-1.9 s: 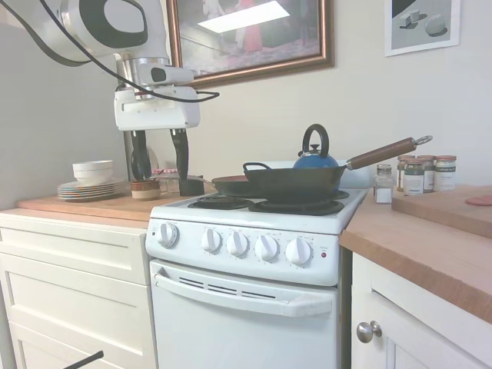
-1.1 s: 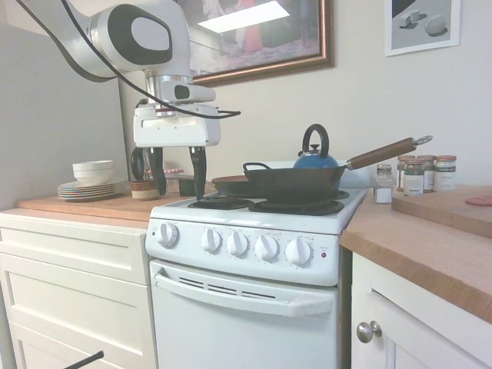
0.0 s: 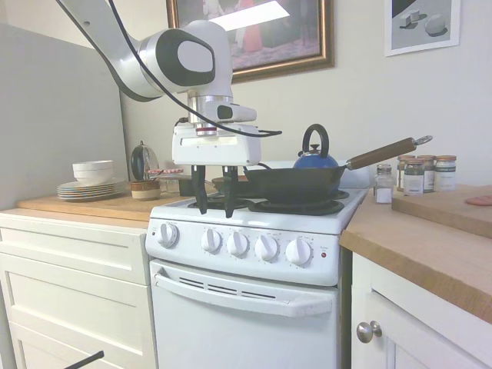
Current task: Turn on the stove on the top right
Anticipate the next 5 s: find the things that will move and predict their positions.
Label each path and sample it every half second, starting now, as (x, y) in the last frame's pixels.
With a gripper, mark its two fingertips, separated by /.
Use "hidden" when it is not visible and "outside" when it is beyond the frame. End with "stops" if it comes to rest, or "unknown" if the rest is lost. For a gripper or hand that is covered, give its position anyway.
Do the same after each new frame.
gripper: (228, 211)/(206, 208) (231, 208)/(218, 206) (232, 214)/(232, 214) (241, 225)/(241, 225) (254, 231)/(254, 231) (261, 232)/(261, 232) (263, 233)/(263, 233) (262, 231)/(262, 231) (258, 232)/(258, 232) (256, 238)/(256, 238) (255, 244)/(255, 244)

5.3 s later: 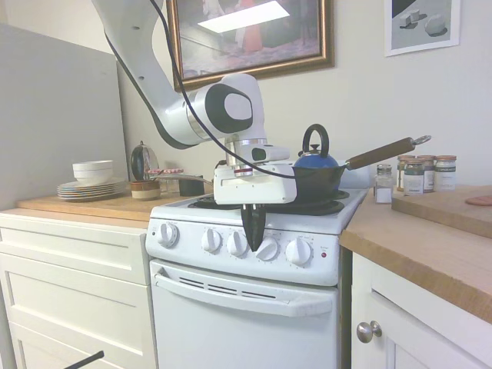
gripper: (257, 244)/(257, 244) (257, 247)/(257, 247) (256, 252)/(256, 252) (257, 252)/(257, 252) (256, 257)/(256, 257) (255, 256)/(255, 256) (245, 243)/(245, 243) (215, 219)/(215, 219) (212, 210)/(207, 210) (219, 212)/(202, 211) (224, 211)/(196, 208)

